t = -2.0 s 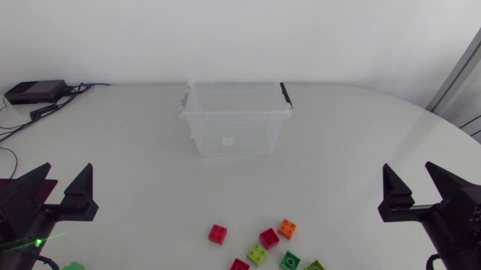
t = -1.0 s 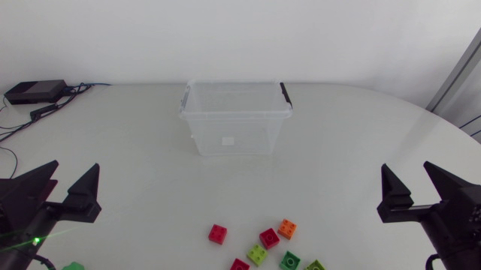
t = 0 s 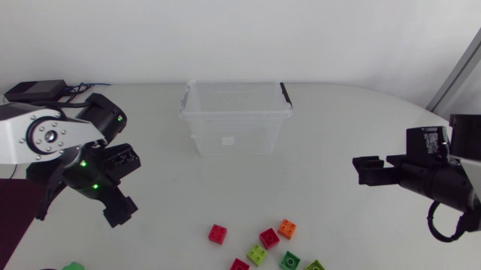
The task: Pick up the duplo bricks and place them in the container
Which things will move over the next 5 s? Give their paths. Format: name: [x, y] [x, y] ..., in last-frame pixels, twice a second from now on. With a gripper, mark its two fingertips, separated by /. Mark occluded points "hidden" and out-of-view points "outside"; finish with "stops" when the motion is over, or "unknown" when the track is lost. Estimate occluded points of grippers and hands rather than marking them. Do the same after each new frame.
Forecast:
bright green duplo brick: [73, 268] [73, 268] [73, 268] hidden [100, 244] [136, 183] [173, 123] hidden [213, 133] stops
lime duplo brick: [315, 268] [315, 268] [315, 268] [315, 268] hidden hidden hidden [324, 214] [296, 122] [271, 92] [259, 134]
robot's left gripper: [111, 189]/[130, 217] [75, 228]/[81, 263] [67, 251]/outside outside [102, 244]/[106, 251] [135, 176]/[140, 182] [173, 115]/[180, 119] [204, 80]/[217, 86] [157, 92]/[183, 108] [128, 159]/[147, 183] [114, 206]/[126, 238]
robot's right gripper: [349, 164]/[384, 162] [330, 186]/[360, 180] [317, 199]/[344, 187] [319, 239]/[345, 220] outside/[331, 261] outside/[328, 259] [316, 263]/[323, 253] [315, 218]/[324, 209] [286, 127]/[297, 121] [262, 93]/[272, 90] [255, 85]/[282, 76]

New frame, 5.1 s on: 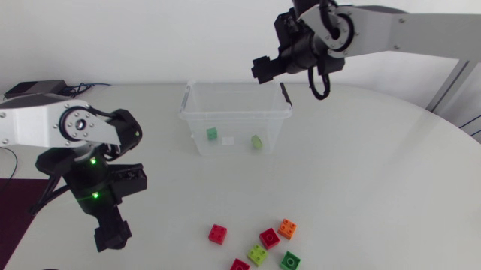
lime duplo brick: [256, 143] [251, 145] [251, 145] [251, 145] [251, 145] [251, 145] [256, 146] [264, 147] stops
red duplo brick: hidden hidden hidden hidden hidden [193, 121] [218, 101] [238, 131] [242, 137] stops
orange duplo brick: [287, 229] [287, 229] [287, 229] [287, 229] [287, 229] [287, 229] [287, 229] [287, 229] [289, 228] [293, 209] [286, 185]
robot's left gripper: [111, 219]/[120, 252] [101, 268]/outside outside outside [135, 250]/[138, 262] [191, 97]/[199, 103] [218, 78]/[226, 83] [194, 82]/[217, 93] [143, 172]/[159, 196] [138, 245]/outside outside
robot's right gripper: [259, 77]/[288, 68] [282, 78]/[314, 69] [292, 83]/[325, 74] [295, 85]/[328, 77] [298, 90]/[332, 81] [300, 140]/[332, 124] [294, 227]/[316, 200] [284, 244]/[302, 216] [287, 240]/[294, 227] [295, 215]/[301, 203] [295, 201]/[302, 190]

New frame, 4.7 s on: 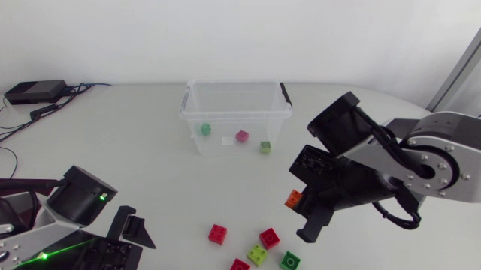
orange duplo brick: [295, 200] [280, 175] [266, 149] [254, 130] [251, 137] [249, 143] stops
lime duplo brick: hidden hidden hidden [183, 166] [202, 125] [219, 99] [229, 134] [232, 141] stops
dark green duplo brick: [290, 262] [290, 262] [290, 262] [290, 262] [290, 262] [290, 262] [290, 262] [289, 262] [294, 200] [296, 130] hidden
robot's left gripper: [154, 251]/outside outside [169, 265]/outside [189, 150]/[190, 162] [209, 85]/[215, 89] [205, 84]/[225, 91] [177, 118]/[198, 139] [174, 200]/[177, 240] [173, 256]/outside [182, 268]/outside outside
robot's right gripper: [296, 214]/[303, 202] [293, 182]/[301, 173] [272, 106]/[282, 100] [246, 105]/[268, 96] [271, 123]/[300, 109] [284, 235]/[306, 203] outside/[305, 243] outside/[296, 255] [294, 214]/[301, 203] [294, 143]/[304, 135] [267, 99]/[277, 94]

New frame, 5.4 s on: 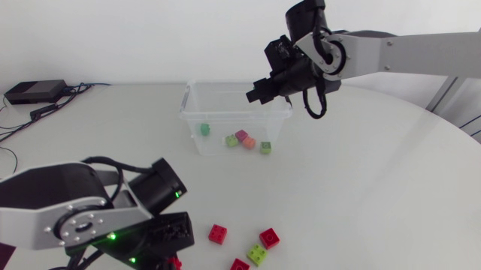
red duplo brick: [172, 263] [190, 154] [202, 87] hidden [219, 137] stops
red duplo brick: [269, 238] [269, 238] [269, 238] [269, 238] [269, 238] hidden [292, 166] [270, 157] [248, 149] [236, 145] [236, 145]
red duplo brick: [218, 234] [218, 234] [218, 234] [218, 234] [218, 234] [218, 234] [218, 234] [211, 209] [204, 183] [207, 124] [212, 82]
robot's left gripper: [174, 267]/outside [191, 141]/[198, 151] [203, 85]/[211, 90] [204, 79]/[220, 85] [169, 75]/[197, 96] [181, 168]/[191, 206] [210, 217]/[205, 257] [220, 223]/[214, 256] [212, 222]/[210, 235] [204, 127]/[208, 139] [210, 78]/[217, 84]
robot's right gripper: [255, 98]/[266, 93] [248, 92]/[276, 81] [272, 172]/[300, 149] [271, 241]/[293, 214] [261, 246]/[284, 222] [270, 247]/[280, 235] [288, 176]/[298, 170] [265, 104]/[276, 101] [242, 105]/[264, 99] [257, 135]/[287, 121] [260, 235]/[282, 204]

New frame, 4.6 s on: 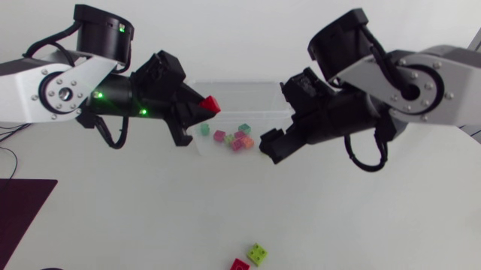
dark green duplo brick: [244, 129] [244, 129] [261, 130] stops
red duplo brick: [210, 105] [212, 76] [252, 130] [254, 132] stops
lime duplo brick: [257, 254] [257, 254] [257, 254] hidden hidden [284, 168] hidden [253, 120] [224, 143] [217, 149] [217, 149]
light blue duplo brick: hidden hidden hidden hidden hidden hidden hidden [183, 260] [198, 158] [206, 92] [212, 112]
robot's left gripper: [209, 107]/[215, 117] [209, 80]/[216, 85] [188, 69]/[211, 85] [157, 127]/[174, 161] [195, 237]/outside outside outside outside [198, 159]/[199, 169] [204, 85]/[209, 91] [210, 84]/[216, 89]
robot's right gripper: [259, 155]/[287, 138] [261, 249]/[282, 217] outside/[277, 237] [256, 268]/[268, 243] [275, 239]/[282, 227] [287, 187]/[296, 178] [269, 117]/[280, 111] [248, 95]/[261, 91] [259, 102]/[287, 90] [264, 217]/[287, 188] outside/[266, 242]

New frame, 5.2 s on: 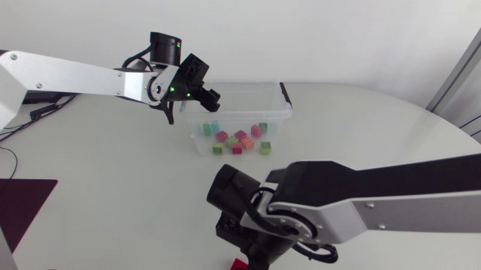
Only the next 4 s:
red duplo brick: [240, 267] hidden hidden hidden [254, 112] [251, 119] [249, 126] stops
robot's left gripper: [204, 86]/[220, 99] [157, 72]/[184, 94] [117, 92]/[149, 118] [84, 109]/[122, 133] [56, 125]/[102, 144] [39, 137]/[89, 150] [25, 146]/[78, 154] [30, 148]/[80, 153] [34, 150]/[83, 155]
robot's right gripper: outside/[258, 246] outside/[248, 253] outside/[246, 261] [247, 223]/[254, 211] [256, 105]/[266, 100] [243, 92]/[259, 85] [273, 76]/[304, 64] [353, 90]/[396, 81] [400, 120]/[454, 115]

